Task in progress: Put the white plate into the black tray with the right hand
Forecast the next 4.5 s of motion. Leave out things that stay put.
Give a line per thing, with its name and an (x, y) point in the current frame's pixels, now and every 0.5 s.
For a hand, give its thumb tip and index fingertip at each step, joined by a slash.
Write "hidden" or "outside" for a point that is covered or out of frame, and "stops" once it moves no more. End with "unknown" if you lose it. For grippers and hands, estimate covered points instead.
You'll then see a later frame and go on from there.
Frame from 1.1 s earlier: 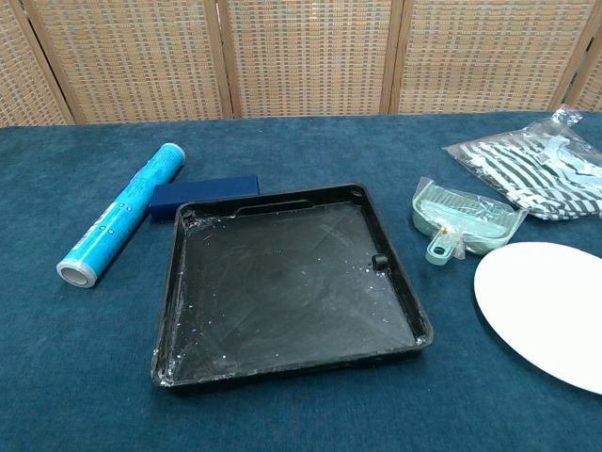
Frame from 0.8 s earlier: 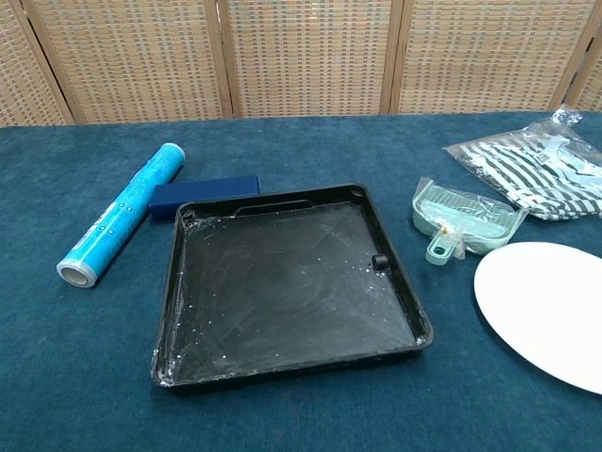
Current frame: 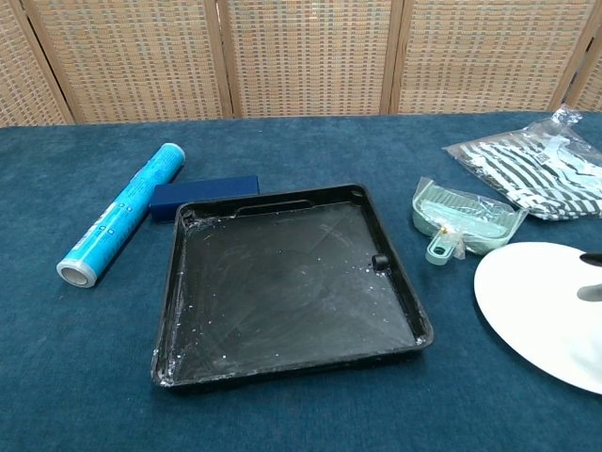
white plate: (579, 318) (579, 318) (573, 299) (588, 277) (600, 229) (540, 152) (401, 145) (284, 236) (293, 272) (293, 272)
five-fingered robot hand: (600, 348)/(578, 294) (600, 353)/(551, 314) (600, 339)/(570, 313) outside outside outside (468, 138)/(450, 127) (326, 216)/(313, 212) (402, 205)/(287, 137) outside

